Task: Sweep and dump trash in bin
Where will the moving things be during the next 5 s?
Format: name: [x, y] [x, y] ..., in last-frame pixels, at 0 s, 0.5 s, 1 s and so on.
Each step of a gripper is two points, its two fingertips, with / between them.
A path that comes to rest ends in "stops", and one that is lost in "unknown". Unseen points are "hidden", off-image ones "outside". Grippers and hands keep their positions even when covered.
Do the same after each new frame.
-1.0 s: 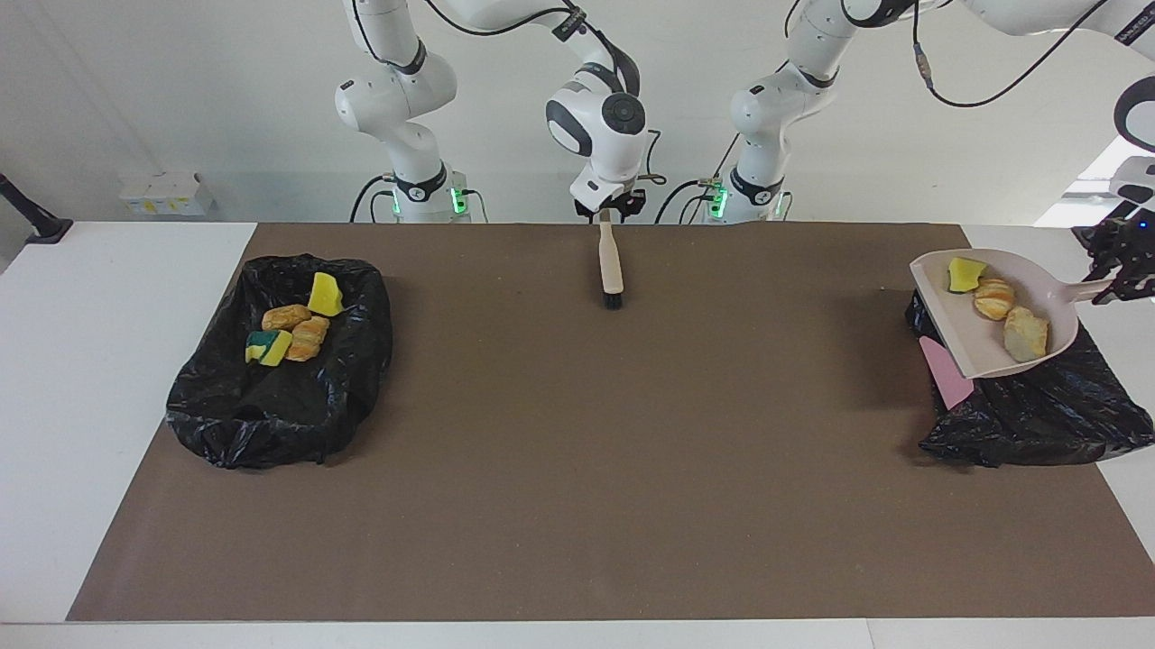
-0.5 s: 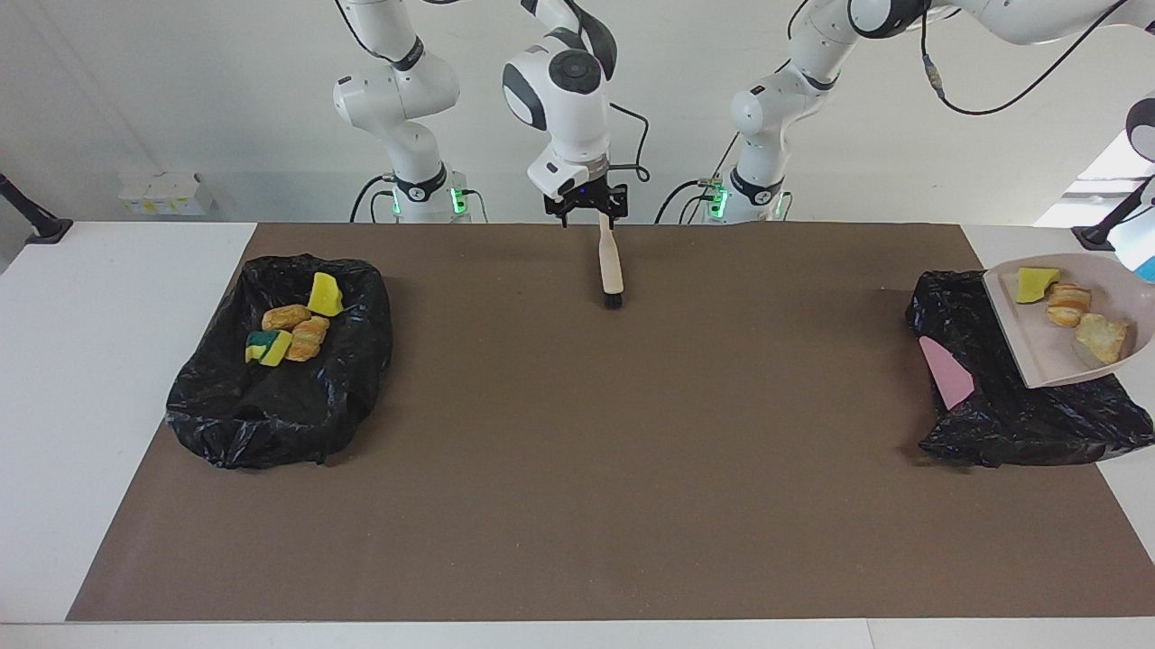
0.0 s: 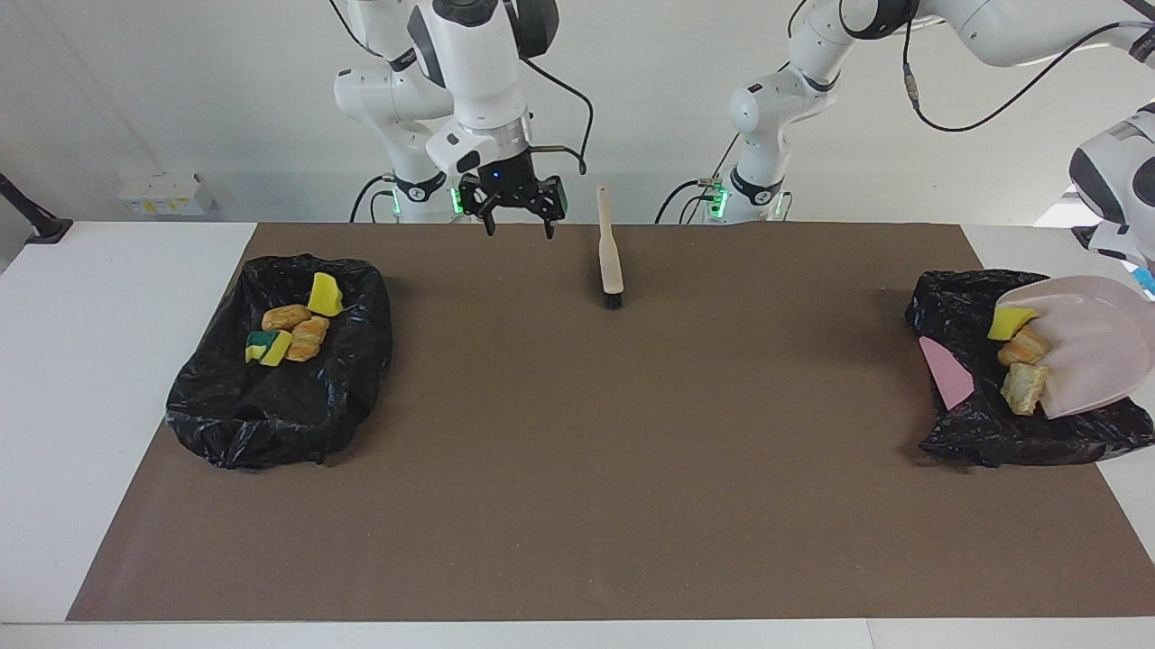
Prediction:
pale pink dustpan: [1086, 343] [1110, 310] [1059, 325] [959, 349] [861, 362] [769, 372] [703, 387] [639, 424] [626, 424] stops
robot's left gripper: outside outside outside [1031, 278]/[1048, 290] [893, 290]/[913, 298] [762, 289]/[781, 291] [684, 309]/[702, 310] [621, 354]/[637, 354] [617, 358]/[659, 358] [699, 364]/[752, 364] [797, 350]/[852, 352]
robot's right gripper: [494, 233]/[548, 236] [449, 227]/[507, 232] [386, 225]/[449, 233] [340, 242]/[406, 249] [316, 240]/[383, 248] [308, 224]/[374, 231] [297, 220]/[362, 226] stops

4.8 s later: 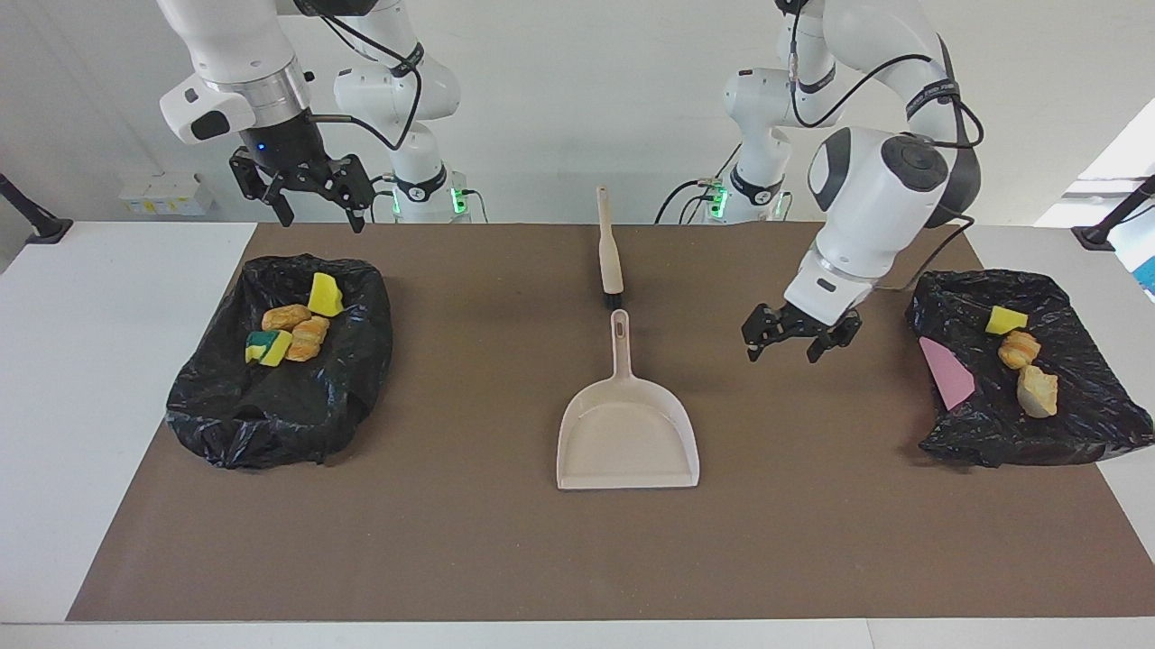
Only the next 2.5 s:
robot's left gripper: [753, 358]/[808, 359] [842, 331]/[898, 333] [871, 284]/[932, 288] [879, 256]/[941, 260] [882, 242]/[946, 247] [884, 236]/[949, 242]

